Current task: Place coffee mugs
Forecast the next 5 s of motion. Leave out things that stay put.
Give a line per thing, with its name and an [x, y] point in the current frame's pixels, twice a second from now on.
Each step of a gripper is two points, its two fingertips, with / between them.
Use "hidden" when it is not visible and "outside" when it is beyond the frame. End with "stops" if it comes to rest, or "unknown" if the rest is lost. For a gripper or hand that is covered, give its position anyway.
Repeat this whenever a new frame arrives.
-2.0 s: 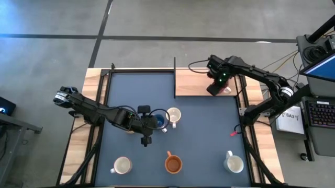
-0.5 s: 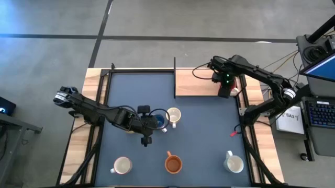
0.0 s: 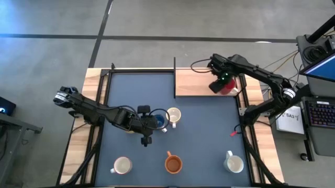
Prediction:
robot's right gripper: [219, 86]/[222, 85] [219, 86]/[220, 86] [221, 87]/[221, 87] [225, 86]/[225, 86] [225, 87]/[225, 86] [223, 90]/[224, 88] [220, 85]/[221, 83] [221, 85]/[222, 84] [224, 86]/[224, 86] [225, 87]/[226, 86] [229, 87]/[229, 87]

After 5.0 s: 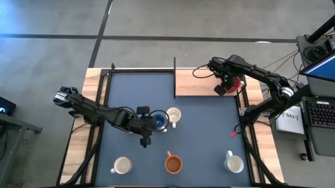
blue mug: [159, 123] [159, 123] [159, 123] [159, 123] [158, 124] [158, 124] [168, 123] [179, 122] [185, 118] [186, 111] [186, 105]
robot's left gripper: [155, 124]/[155, 129] [156, 125]/[157, 129] [154, 122]/[155, 126] [157, 126]/[157, 130] [157, 129]/[157, 133] [157, 131]/[158, 131] [167, 133]/[167, 134] [178, 133]/[178, 134] [187, 121]/[187, 121] [189, 112]/[189, 112] [187, 109]/[187, 110]
robot's right gripper: [229, 87]/[229, 87] [229, 83]/[229, 82] [222, 86]/[222, 85] [217, 92]/[218, 91] [215, 95]/[216, 95] [215, 96]/[216, 95] [215, 96]/[216, 95] [216, 99]/[217, 98] [214, 100]/[214, 99] [211, 99]/[211, 98] [210, 98]/[210, 98]

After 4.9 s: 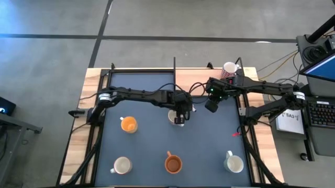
robot's left gripper: [187, 110]/[187, 110] [185, 109]/[185, 109] [184, 107]/[184, 108] [187, 107]/[187, 107] [185, 107]/[186, 108] [185, 107]/[185, 109] [187, 109]/[187, 113] [171, 117]/[172, 122] [159, 121]/[160, 126] [152, 116]/[154, 121] [146, 115]/[148, 119]
robot's right gripper: [210, 99]/[211, 98] [213, 98]/[214, 98] [221, 93]/[221, 92] [228, 94]/[229, 93] [230, 94]/[231, 93] [230, 94]/[230, 93] [227, 94]/[228, 93] [209, 99]/[209, 98] [200, 105]/[200, 104] [188, 108]/[188, 107] [182, 109]/[182, 107]

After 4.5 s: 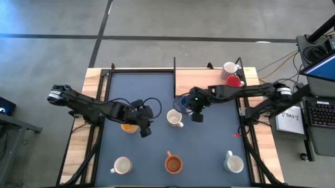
blue mug: [187, 104] [187, 104] [187, 104] [187, 104] [187, 104] [187, 103] [187, 103] [187, 103] [194, 95] [202, 85] [204, 80]
robot's left gripper: [152, 116]/[154, 121] [146, 115]/[148, 119] [143, 114]/[144, 118] [141, 114]/[142, 119] [141, 114]/[142, 119] [141, 114]/[142, 119] [141, 114]/[142, 119] [141, 114]/[142, 119] [142, 114]/[143, 119] stops
robot's right gripper: [188, 108]/[188, 107] [182, 109]/[182, 107] [182, 103]/[185, 99] [182, 104]/[185, 100] [180, 103]/[183, 100] [180, 103]/[183, 100] [180, 104]/[183, 101] [183, 105]/[184, 104] [193, 106]/[193, 106] [197, 94]/[197, 94] [201, 87]/[201, 87]

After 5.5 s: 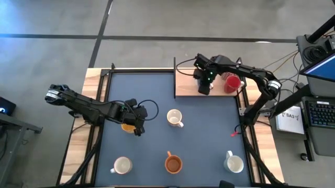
blue mug: [205, 80] [206, 78] [208, 76] [209, 74] [211, 74] [212, 73] stops
robot's right gripper: [202, 86]/[202, 84] [195, 80]/[198, 78] [199, 80]/[199, 80] [204, 81]/[204, 81] [208, 81]/[209, 79] [206, 77]/[208, 76] [203, 75]/[205, 74] [204, 76]/[205, 76] [208, 75]/[208, 75] stops

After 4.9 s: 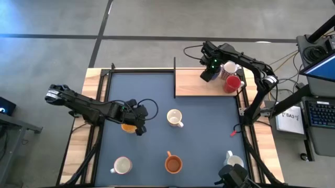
cream mug: [175, 118] [175, 118] [175, 118] [175, 118] [175, 118] [175, 118] [175, 118] [187, 115] hidden hidden hidden
robot's left gripper: [145, 115]/[146, 119] [146, 115]/[147, 119] [147, 115]/[148, 119] [149, 118]/[150, 122] [146, 120]/[148, 124] stops
robot's right gripper: [208, 75]/[209, 74] [210, 72]/[211, 71] [205, 90]/[206, 89] [192, 114]/[192, 112] [179, 123]/[179, 120] [172, 125]/[172, 121] [173, 125]/[173, 123] [185, 120]/[185, 119] [202, 97]/[202, 97] [212, 90]/[212, 90] [212, 87]/[212, 87]

